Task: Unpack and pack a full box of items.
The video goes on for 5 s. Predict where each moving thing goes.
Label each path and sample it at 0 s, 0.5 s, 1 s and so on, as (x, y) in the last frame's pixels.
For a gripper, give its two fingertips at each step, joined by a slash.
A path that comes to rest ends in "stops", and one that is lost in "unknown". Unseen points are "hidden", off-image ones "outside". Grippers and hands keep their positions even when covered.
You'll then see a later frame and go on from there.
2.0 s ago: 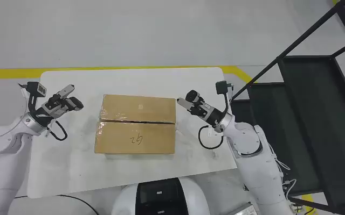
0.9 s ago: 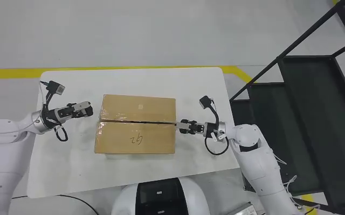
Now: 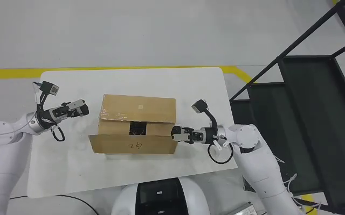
robot's left gripper: (90, 106)/(83, 102) (91, 105)/(84, 100) (90, 107)/(82, 102) (88, 108)/(78, 104) (96, 118)/(81, 116) (109, 131)/(99, 128) (106, 127)/(97, 122) (104, 104)/(81, 95) (111, 78)/(91, 61) (111, 80)/(113, 63) (95, 71)/(95, 54)
robot's right gripper: (174, 138)/(172, 133) (170, 171)/(165, 161) (159, 179)/(166, 164) (160, 166)/(172, 152) (170, 171)/(168, 155) (179, 156)/(173, 143) (179, 155)/(174, 142) (180, 152)/(175, 140) (183, 150)/(177, 138) (184, 149)/(178, 138) (172, 142)/(171, 133)

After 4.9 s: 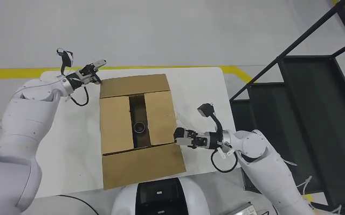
robot's left gripper: (101, 77)/(105, 61) (82, 77)/(71, 67) (89, 106)/(73, 100) (88, 104)/(74, 97) (80, 100)/(60, 92) (74, 102)/(43, 99) (80, 112)/(64, 100) (83, 120)/(83, 104) (93, 119)/(91, 109) (101, 108)/(97, 108) (139, 109)/(148, 107)
robot's right gripper: (177, 142)/(174, 135) (138, 143)/(149, 135) (127, 136)/(144, 133) (123, 139)/(142, 138) (105, 146)/(121, 144) (78, 159)/(95, 149) (68, 163)/(89, 152) (79, 156)/(96, 141) (110, 149)/(120, 135) (136, 139)/(145, 128) (162, 138)/(164, 131)

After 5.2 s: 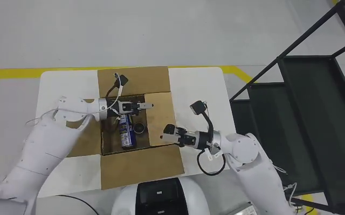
robot's left gripper: (142, 109)/(153, 105) (144, 112)/(155, 108) (154, 107)/(161, 101) (166, 110)/(164, 101) (163, 113)/(160, 106) (123, 107)/(118, 108) (92, 110)/(76, 110) (71, 114)/(49, 113) stops
robot's right gripper: (163, 138)/(165, 131) (160, 138)/(163, 132) (152, 151)/(158, 141) (148, 152)/(158, 141) (178, 120)/(188, 122) (173, 115)/(185, 123) (155, 123)/(172, 120) (124, 140)/(150, 127) (120, 140)/(146, 125) stops

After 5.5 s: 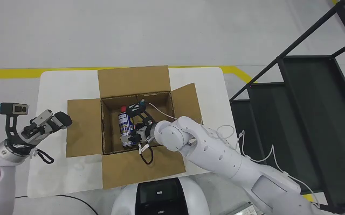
blue WD-40 spray can: (127, 128) (127, 128) (127, 128) (125, 128) (125, 128) (124, 129) (122, 129) (121, 129) (128, 128) (134, 127) (140, 126)
metal cylinder sleeve: (140, 127) (140, 127) (140, 127) (140, 127) hidden hidden hidden (140, 124) (140, 124) (153, 121) (168, 118)
robot's right gripper: (120, 140)/(146, 125) (124, 137)/(149, 122) (129, 132)/(153, 119) (130, 134)/(151, 122) (130, 132)/(150, 122) (132, 132)/(148, 124) (130, 129)/(142, 123) (131, 127)/(145, 119) (132, 128)/(145, 121) (132, 128)/(145, 121) (135, 129)/(149, 121)

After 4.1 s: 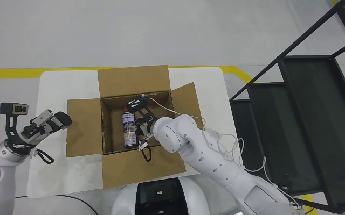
blue WD-40 spray can: (129, 128) (135, 127) (141, 126) (146, 125) stops
metal cylinder sleeve: (140, 124) (156, 121) (171, 117) (186, 113) (199, 106) (212, 98) (219, 100) (218, 102) stops
robot's right gripper: (132, 128)/(145, 121) (132, 128)/(145, 121) (141, 128)/(155, 120) (187, 114)/(200, 108) (188, 114)/(201, 108) (210, 97)/(222, 96) (215, 96)/(227, 98) (214, 100)/(225, 102) (212, 100)/(223, 103) (208, 97)/(227, 103) (209, 80)/(235, 86)

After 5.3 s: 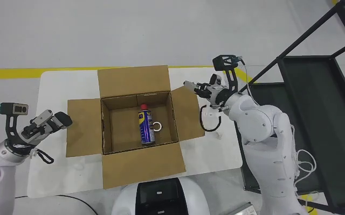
blue WD-40 spray can: (146, 125) (146, 125) (146, 125) (146, 125) (146, 125) (145, 125) (141, 124) (137, 119) (158, 110) (174, 106) (181, 101)
robot's right gripper: (183, 84)/(212, 80) (139, 111)/(170, 99) (138, 115)/(168, 102) (128, 125)/(155, 113) (128, 128)/(155, 119) (130, 128)/(156, 120) (130, 126)/(143, 121) (129, 119)/(143, 112) (146, 113)/(158, 102) (170, 108)/(180, 98) (170, 108)/(180, 98)

